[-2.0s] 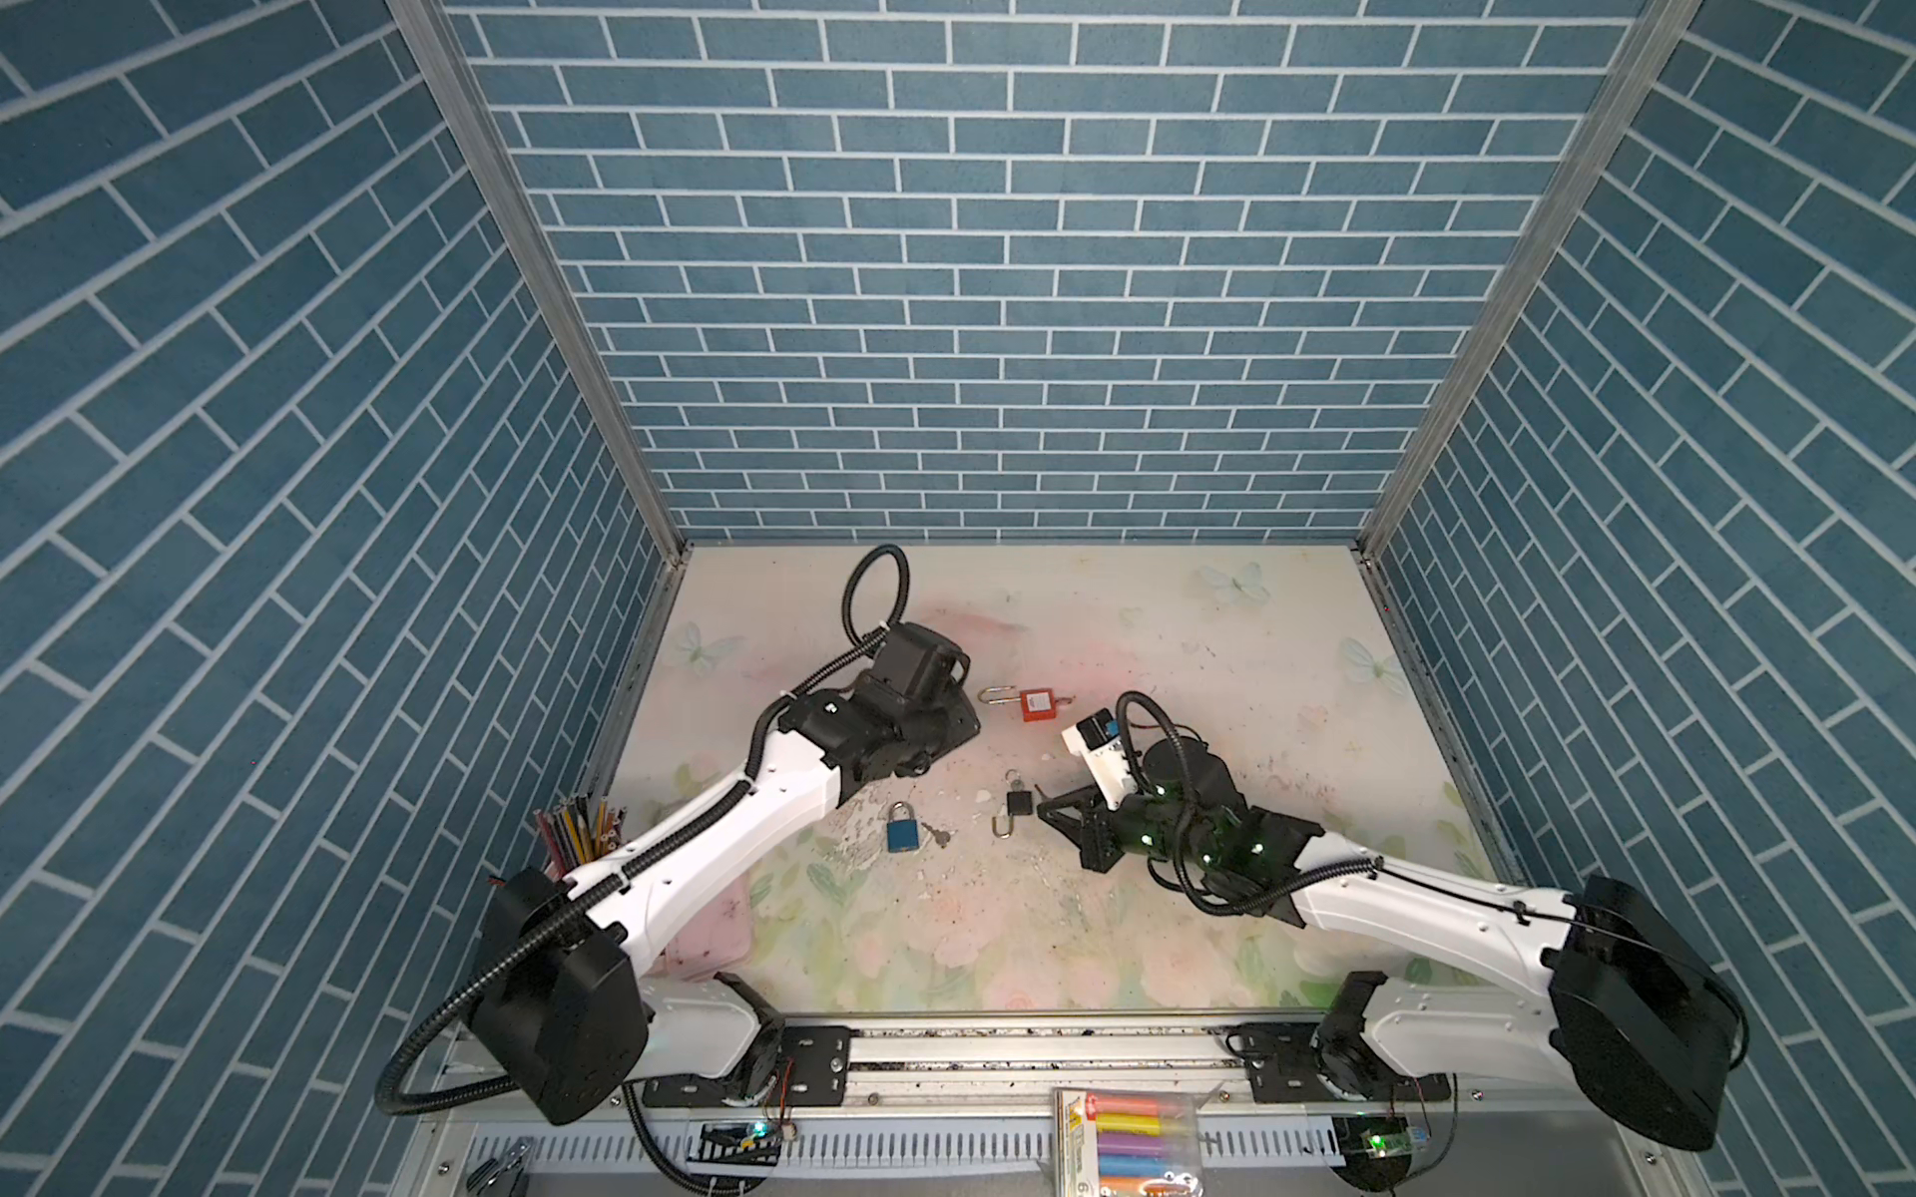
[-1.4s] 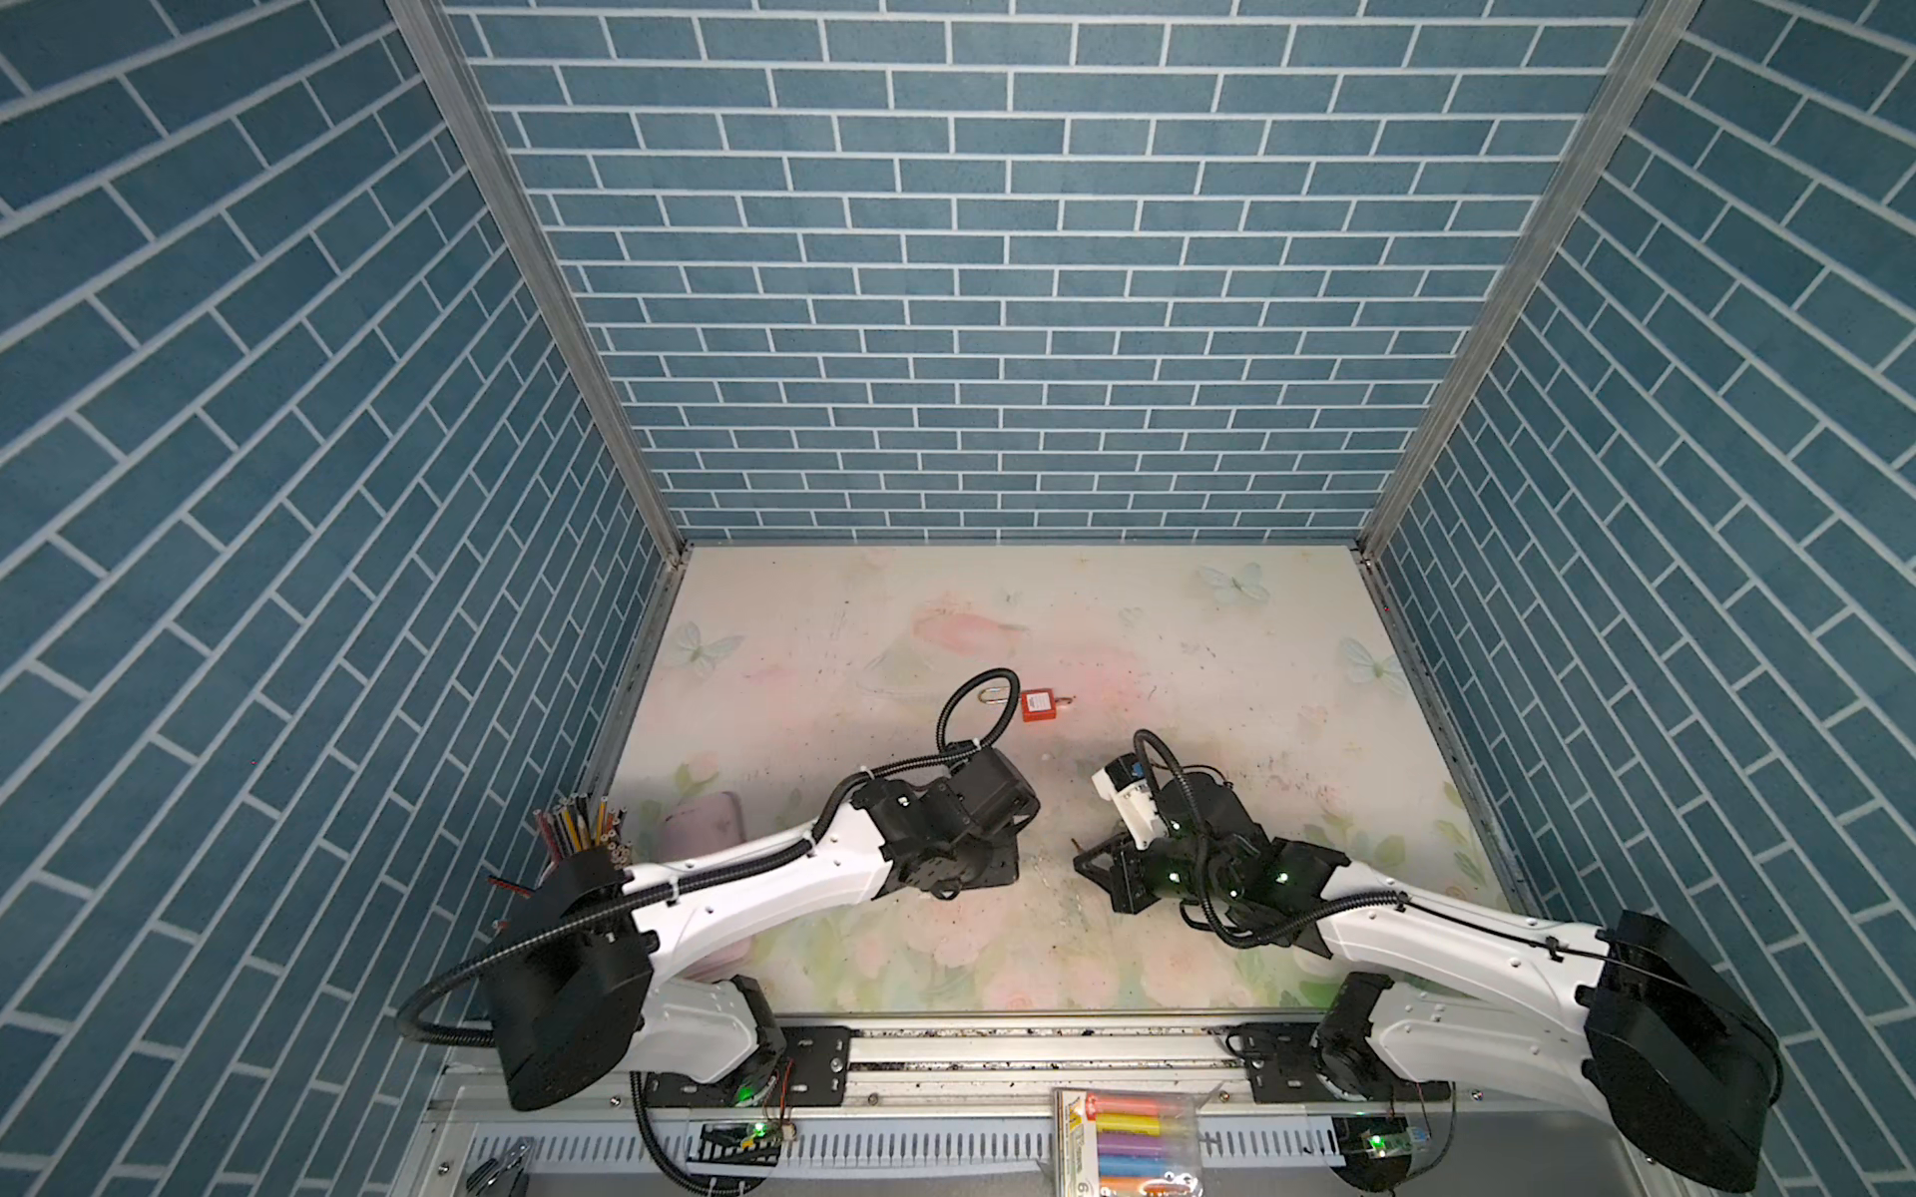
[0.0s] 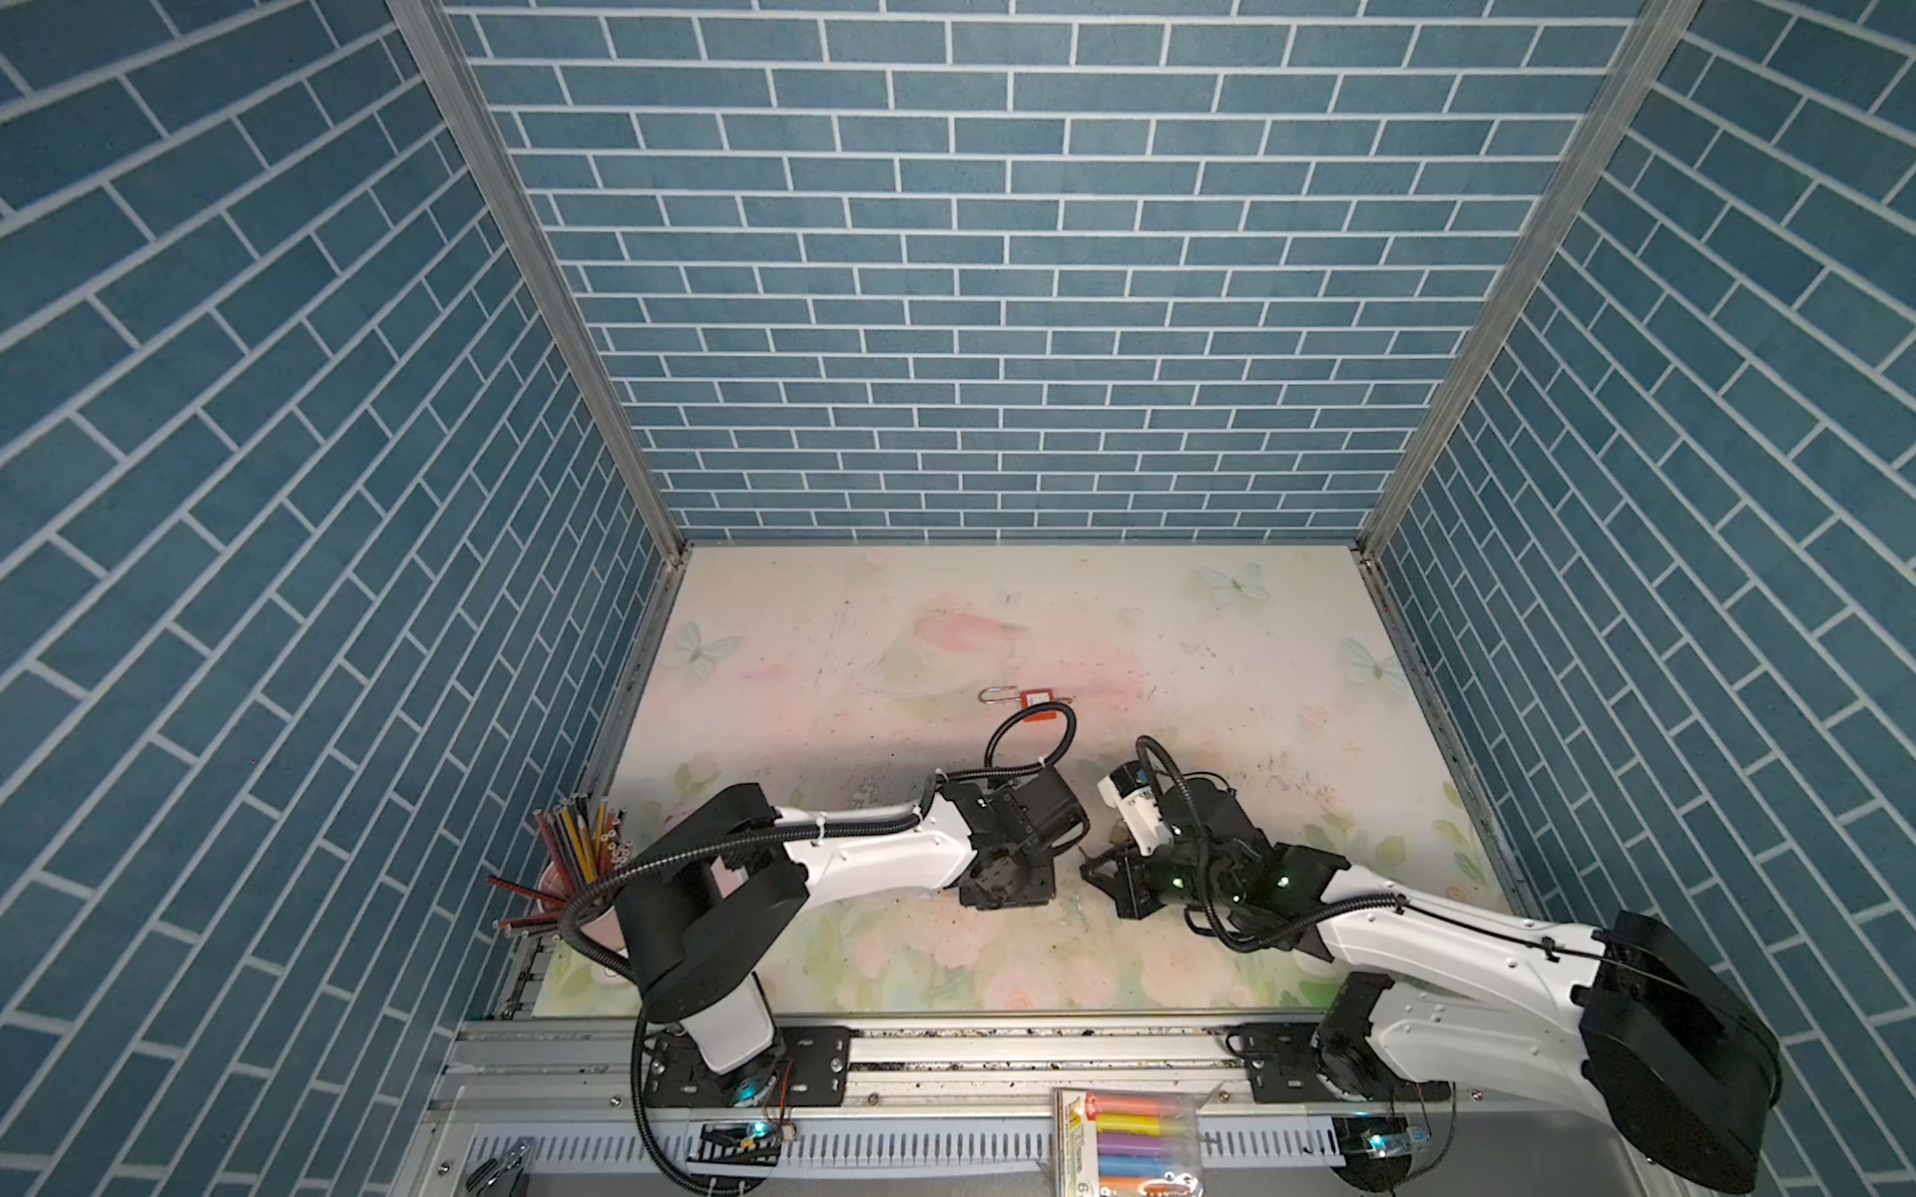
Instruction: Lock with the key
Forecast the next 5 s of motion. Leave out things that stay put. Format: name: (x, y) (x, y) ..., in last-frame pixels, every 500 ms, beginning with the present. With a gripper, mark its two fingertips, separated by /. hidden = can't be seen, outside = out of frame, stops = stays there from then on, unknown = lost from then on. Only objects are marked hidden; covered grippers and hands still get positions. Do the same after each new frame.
small silver key: (1084, 856) (1083, 858) (1075, 866) (1058, 879) (1048, 880) (1037, 880) hidden hidden (1042, 883) stops
robot's left gripper: (1008, 891)/(1037, 888) (1002, 891)/(1038, 888) (999, 817)/(1036, 814) (865, 721)/(920, 701) (849, 720)/(904, 702) (850, 719)/(905, 702) (853, 721)/(909, 706) (854, 723)/(910, 707) (832, 713)/(895, 693) (843, 749)/(904, 731) (836, 770)/(898, 752)
robot's right gripper: (1083, 871)/(1085, 871) (1083, 873)/(1085, 872) (1082, 888)/(1084, 888) (1060, 896)/(1062, 896) (1050, 894)/(1052, 894) (1036, 891)/(1049, 889) (1029, 887)/(1044, 884) (1023, 877)/(1038, 874) (1037, 753)/(1069, 740) (1042, 796)/(1075, 783) (1028, 818)/(1062, 797)

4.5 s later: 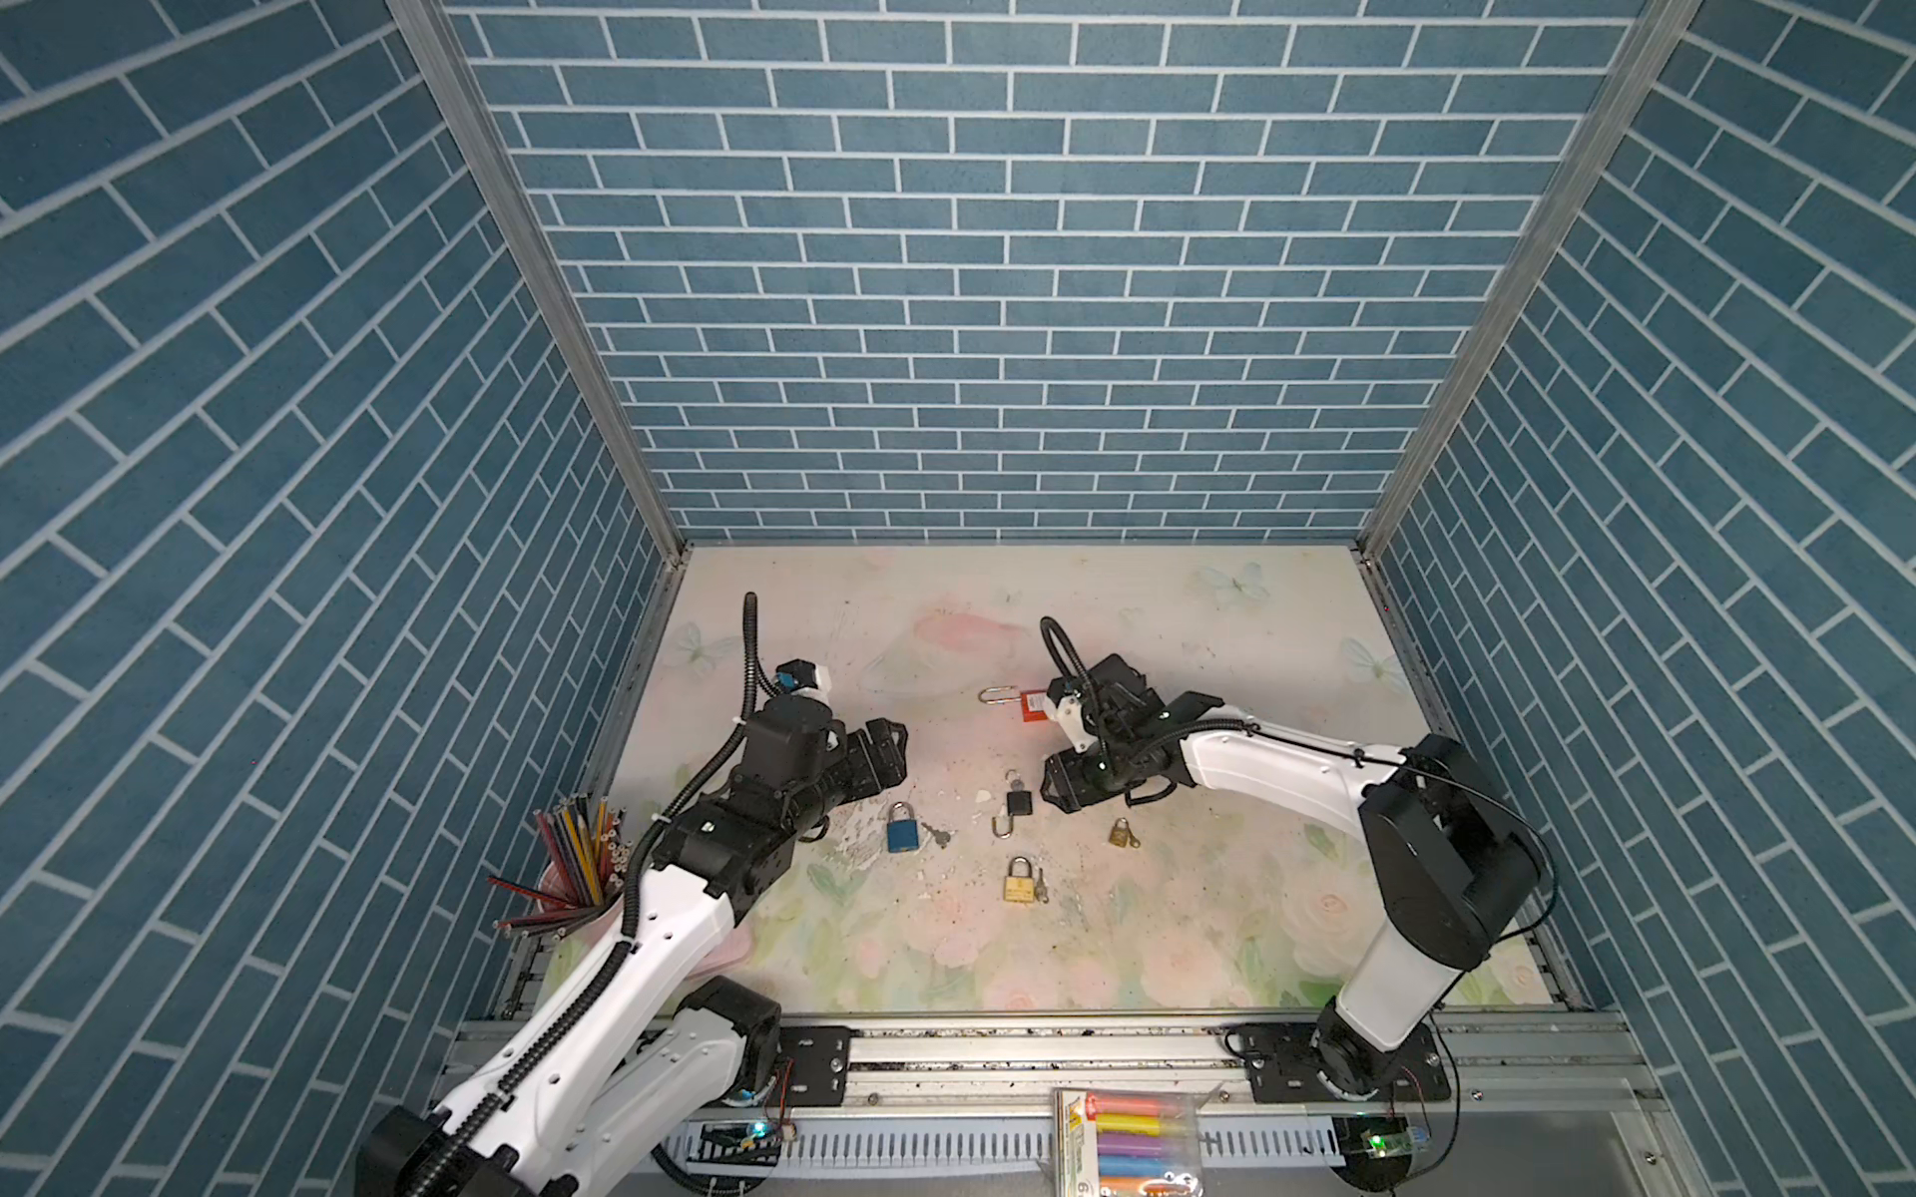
black padlock: (1015, 808) (1015, 808) (1010, 808) hidden (1000, 808) (1000, 808) hidden hidden hidden hidden (1069, 763)
key with ring: (1015, 781) (1015, 781) hidden hidden (1021, 790) (1021, 790) hidden hidden hidden hidden (1093, 757)
robot's left gripper: (843, 749)/(904, 731) (836, 770)/(898, 752) (837, 779)/(899, 761) (836, 779)/(898, 761) (836, 785)/(899, 767) (932, 771)/(1000, 787) (962, 801)/(1018, 828) (976, 809)/(1017, 829) (984, 806)/(1016, 821) (991, 803)/(1009, 812) (1032, 763)/(1051, 780)
robot's right gripper: (1042, 796)/(1075, 783) (1028, 818)/(1062, 797) (1016, 823)/(1052, 798) (989, 796)/(1026, 770) (1015, 775)/(1053, 754) (1066, 732)/(1107, 722) (1113, 765)/(1151, 758) (1108, 765)/(1145, 760) (1106, 766)/(1143, 760) (1108, 765)/(1144, 759) (1134, 724)/(1164, 725)

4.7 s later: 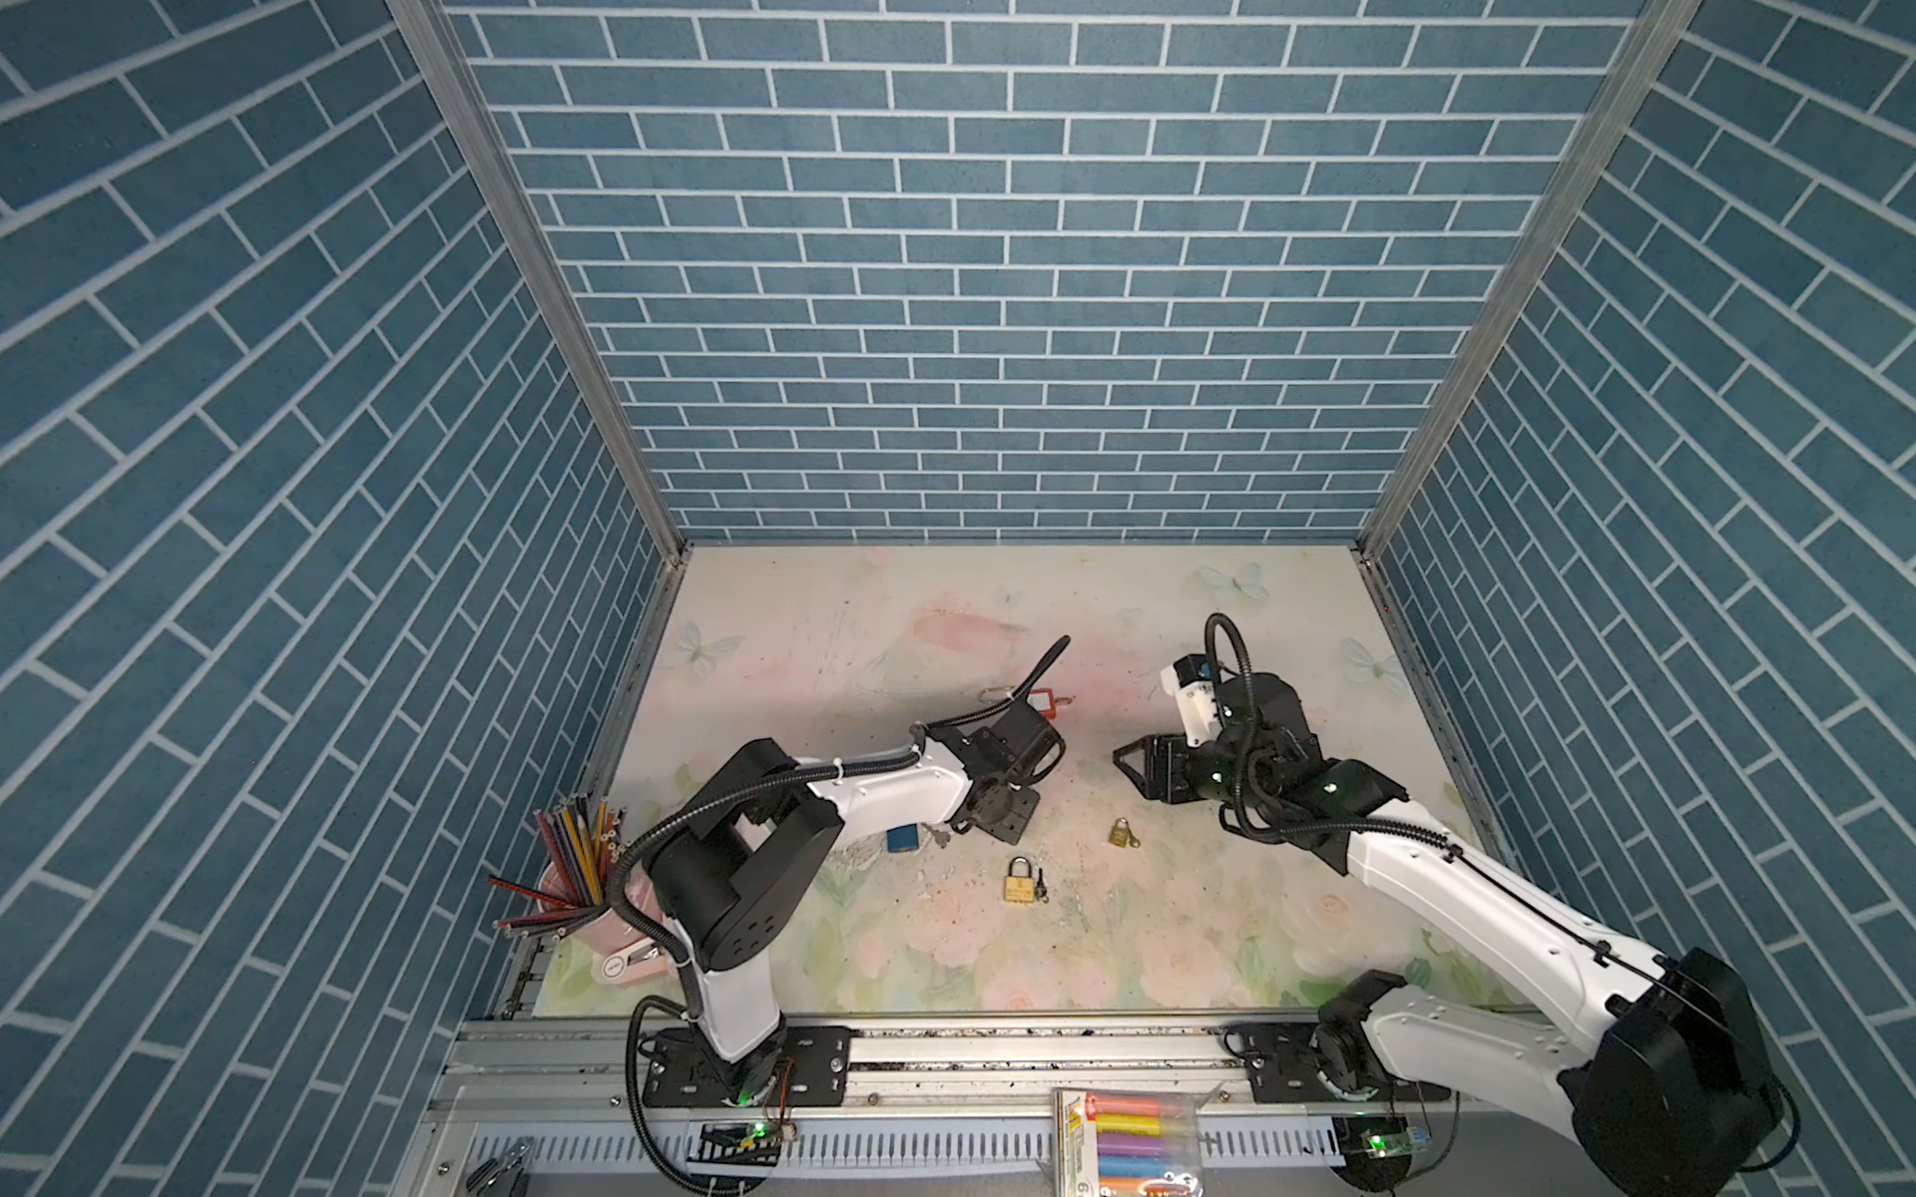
key with ring: hidden (1093, 757) hidden hidden hidden hidden hidden hidden (1092, 795) stops
robot's left gripper: (992, 804)/(1011, 815) (1055, 748)/(1071, 769) (1074, 763)/(1083, 790) (1070, 771)/(1077, 799) (1063, 770)/(1072, 800) (1064, 756)/(1080, 805) (1057, 759)/(1073, 803) (1061, 769)/(1072, 797) stops
robot's right gripper: (1116, 755)/(1152, 752) (1124, 733)/(1146, 730) (1085, 787)/(1097, 781) (1078, 783)/(1082, 782) (1071, 783)/(1074, 782) (1068, 786)/(1071, 786) (1068, 785)/(1071, 784) (1066, 781)/(1069, 780) (1088, 754)/(1100, 748) (1102, 796)/(1117, 792) (1101, 798)/(1110, 796)

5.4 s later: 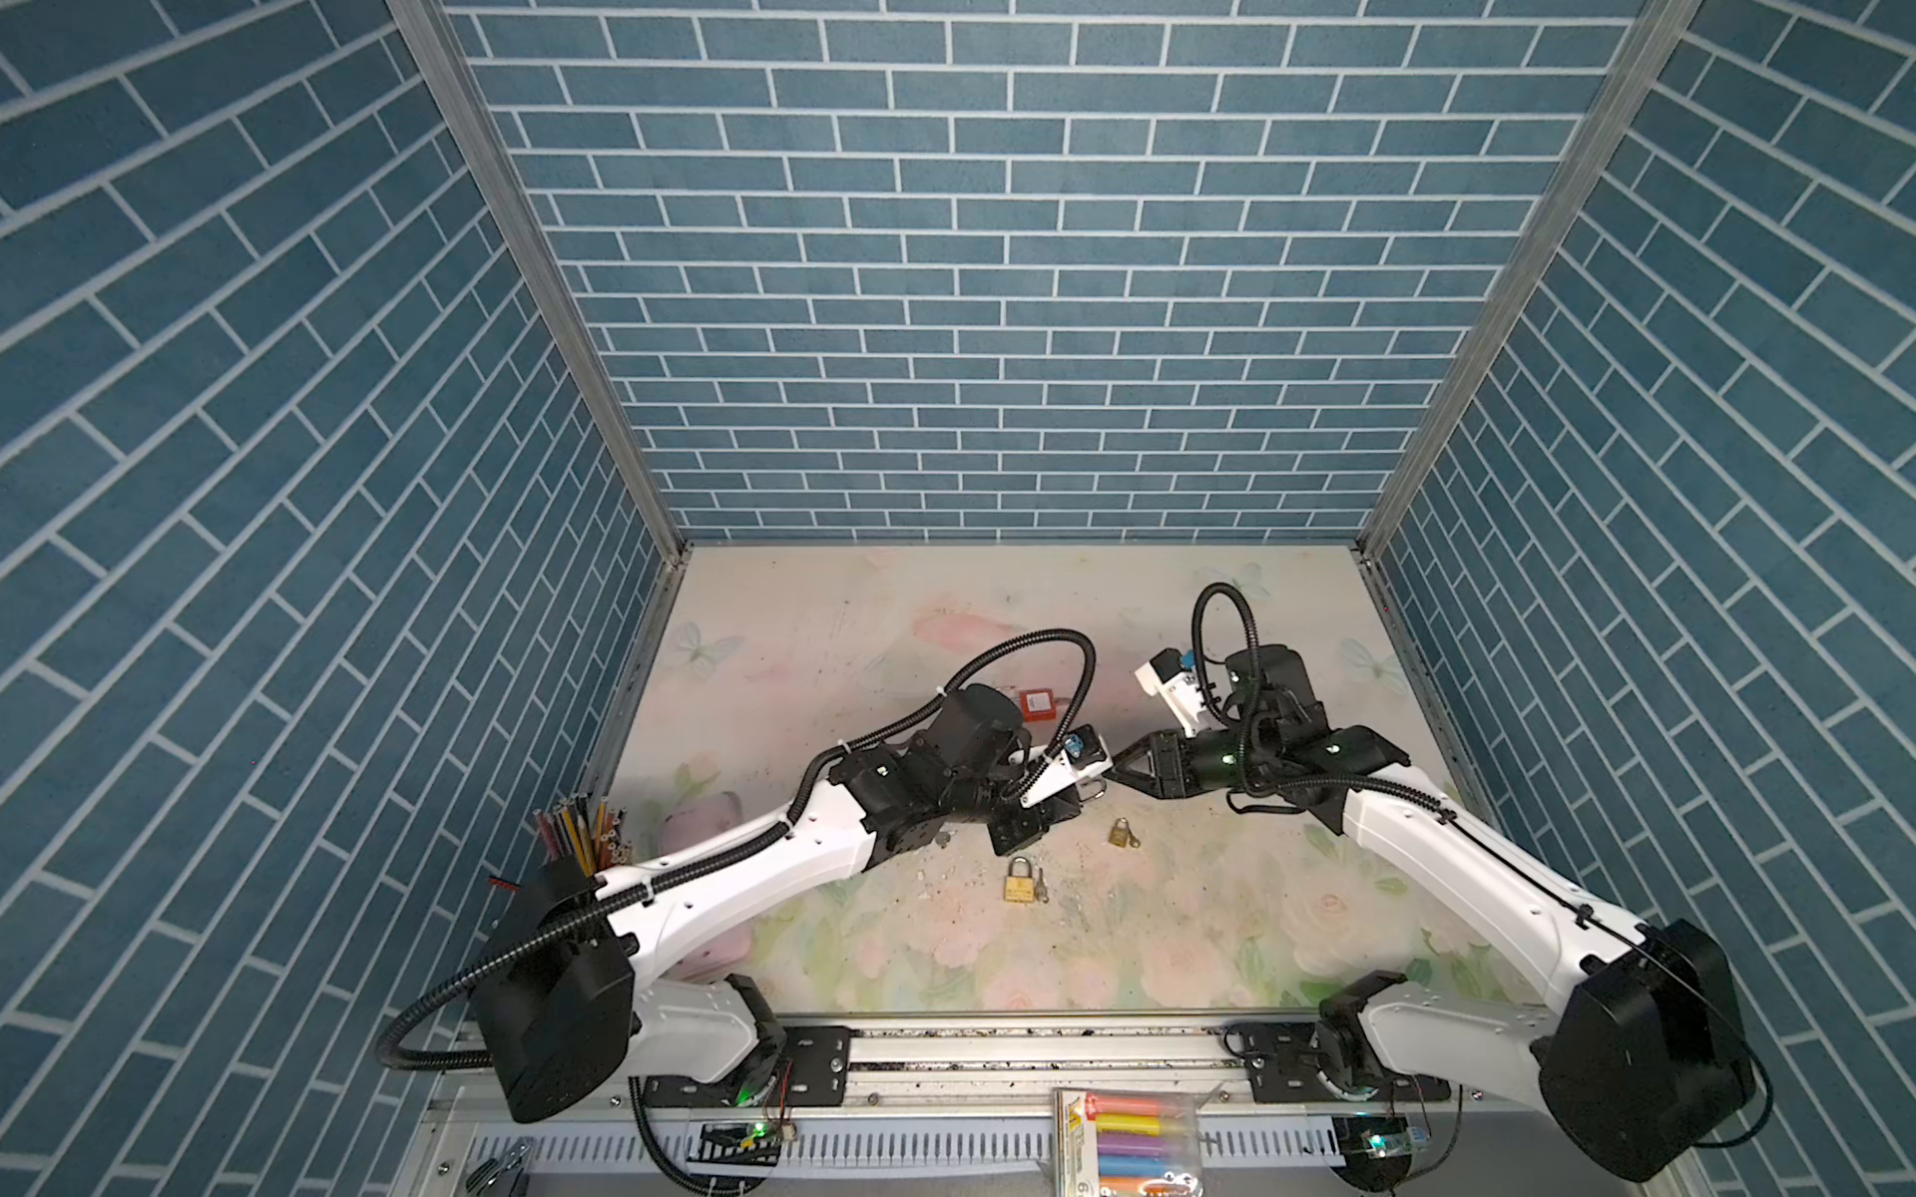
key with ring: (1093, 790) hidden hidden hidden hidden hidden hidden hidden hidden hidden (1058, 748)
robot's left gripper: (1067, 786)/(1076, 812) (1068, 796)/(1072, 826) (1069, 786)/(1074, 815) (1068, 785)/(1074, 814) (1067, 783)/(1073, 811) (1064, 793)/(1070, 822) (1060, 788)/(1068, 815) (1057, 785)/(1065, 811) (1057, 781)/(1065, 807) (1063, 757)/(1075, 783) (1048, 717)/(1071, 729)
robot's right gripper: (1104, 768)/(1117, 766) (1109, 773)/(1121, 774) (1094, 795)/(1104, 796) (1096, 791)/(1097, 791) (1092, 790)/(1094, 790) (1086, 803)/(1087, 803) (1079, 799)/(1080, 799) (1074, 796)/(1075, 796) (1068, 794)/(1069, 794) (1090, 766)/(1097, 767) (1150, 733)/(1164, 721)

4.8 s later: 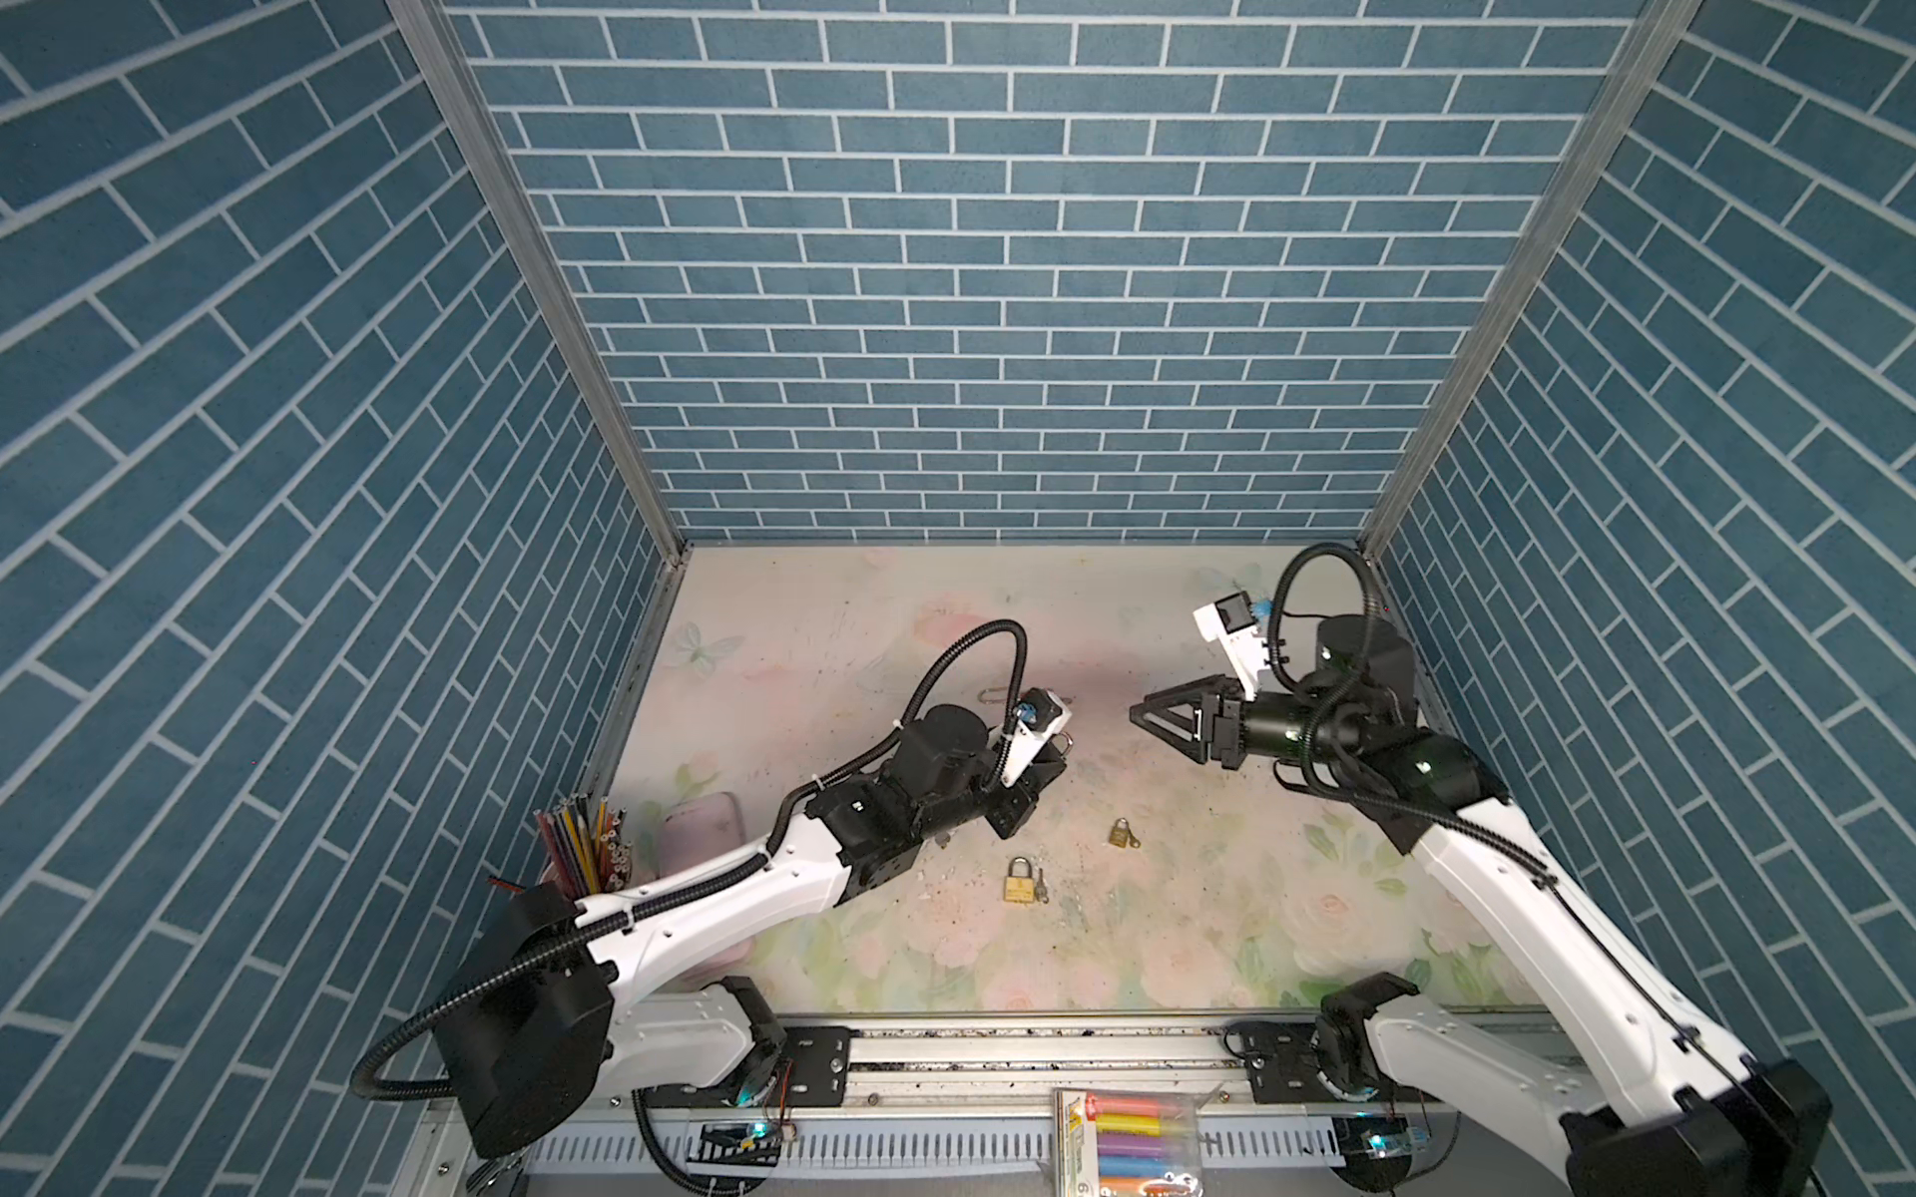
key with ring: (1066, 745) (1046, 751) (1027, 757) (1024, 753) (1021, 749) (1018, 745) (1017, 745) (1012, 748) (1013, 746) (1027, 762) (1042, 778)
robot's left gripper: (1045, 745)/(1063, 767) (1027, 704)/(1047, 697) (1012, 745)/(1025, 727) (1008, 742)/(1019, 722) (1005, 740)/(1016, 720) (1004, 739)/(1015, 719) (1003, 739)/(1014, 719) (1002, 738)/(1013, 718) (1001, 738)/(1012, 718) (993, 732)/(1005, 713) (930, 649)/(946, 632)
robot's right gripper: (1133, 711)/(1146, 702) (1150, 746)/(1164, 740) (1075, 742)/(1087, 737) (1040, 747)/(1050, 743) (1026, 742)/(1034, 739) (1020, 743)/(1027, 740) (1026, 728)/(1036, 725) (1010, 746)/(1016, 743) (1014, 743)/(1015, 742) (1013, 743)/(1014, 743) (1053, 782)/(1053, 782)

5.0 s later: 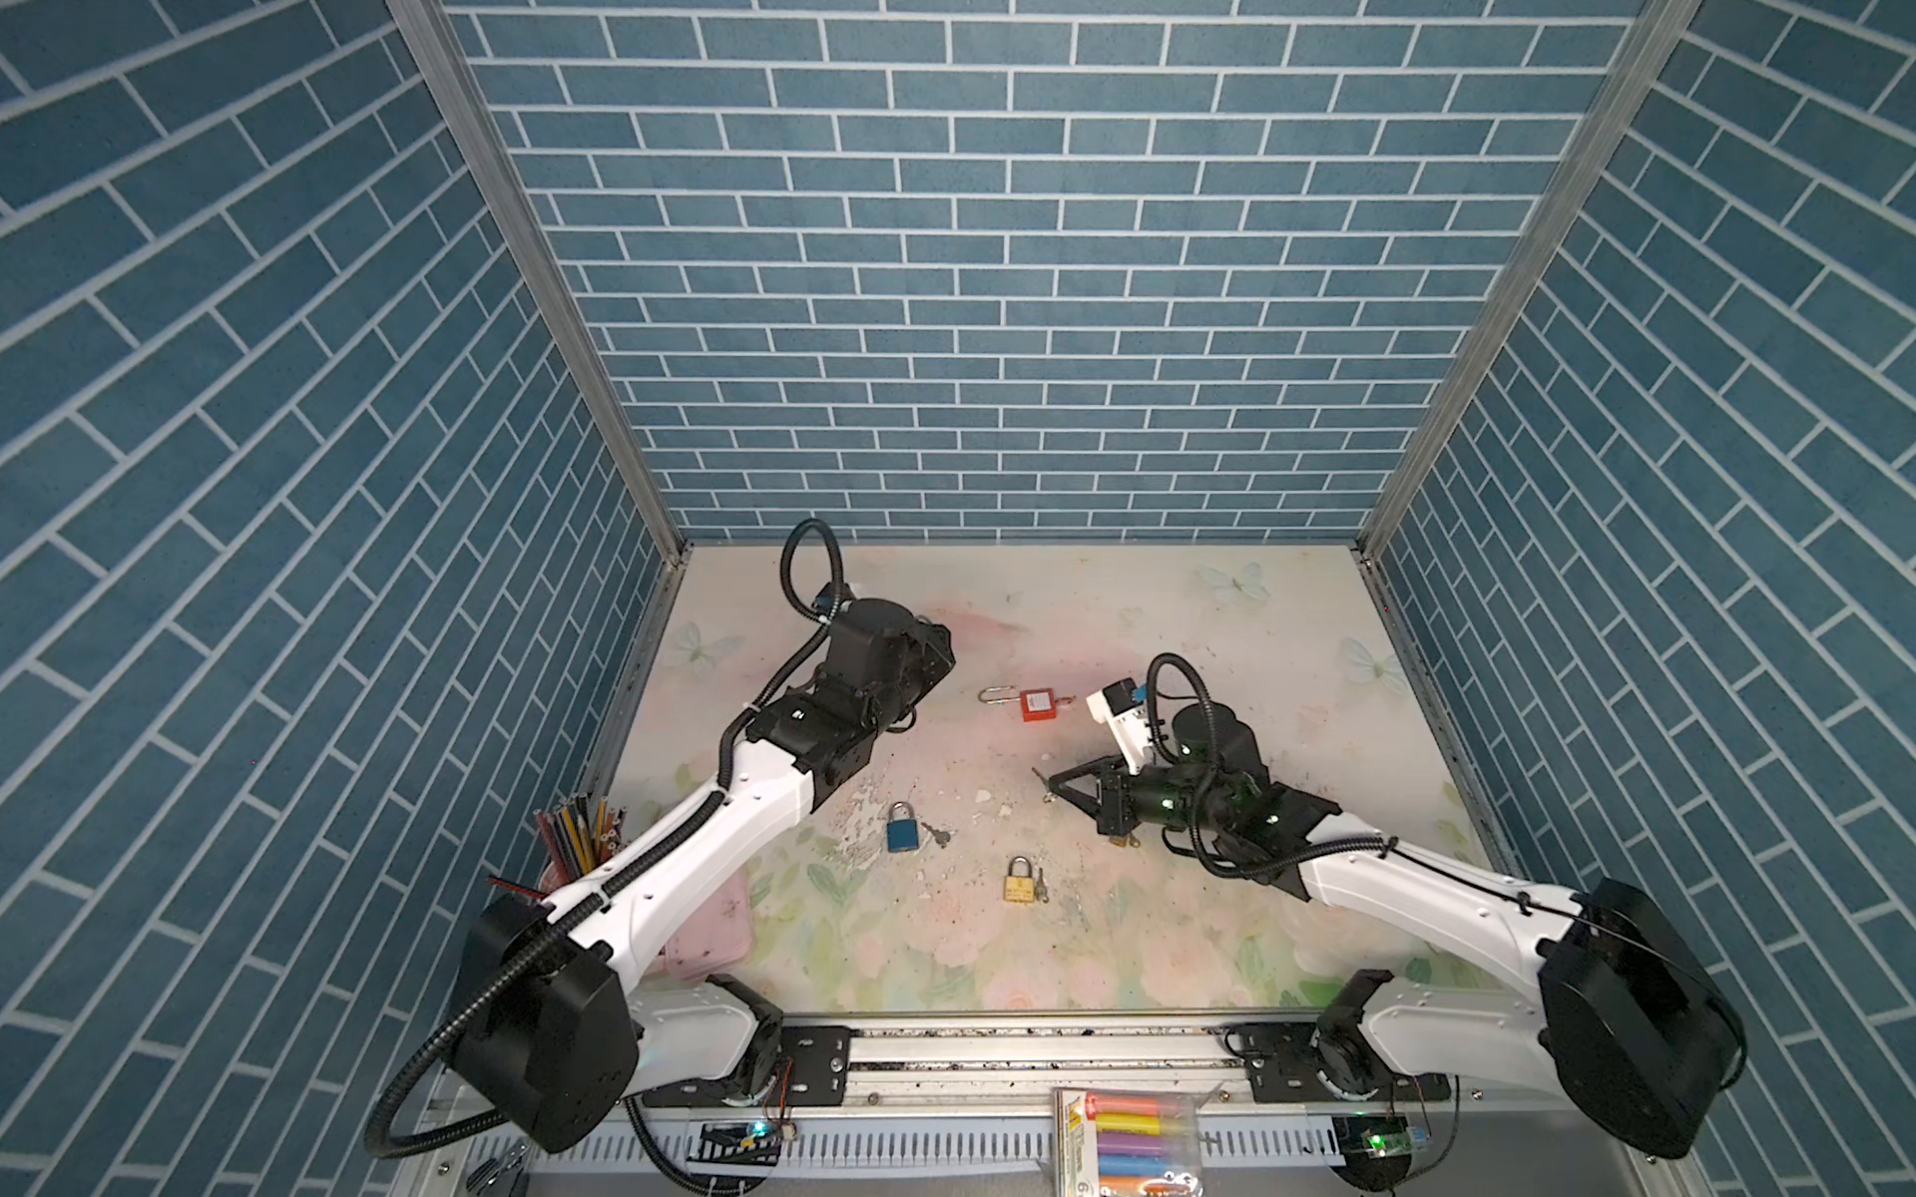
key with ring: (1042, 778) (1081, 762) (1079, 773) (1078, 781) (1078, 780) (1065, 780) (1045, 787) stops
robot's left gripper: (930, 649)/(946, 632) (993, 779)/(1018, 782) (995, 801)/(1019, 805) (1009, 787)/(1032, 790) (1002, 777)/(1039, 782) (947, 684)/(998, 686) (880, 695)/(933, 692) (881, 692)/(934, 690) (864, 690)/(930, 685) (846, 715)/(906, 697) (856, 732)/(917, 715)
robot's right gripper: (1053, 782)/(1053, 782) (1089, 770)/(1090, 770) (1088, 782)/(1089, 782) (1088, 784)/(1089, 784) (1090, 784)/(1090, 784) (1073, 783)/(1073, 783) (1049, 785)/(1050, 785) (1037, 783)/(1039, 783) (1037, 772)/(1055, 775) (1033, 686)/(1073, 662) (1045, 703)/(1070, 668)

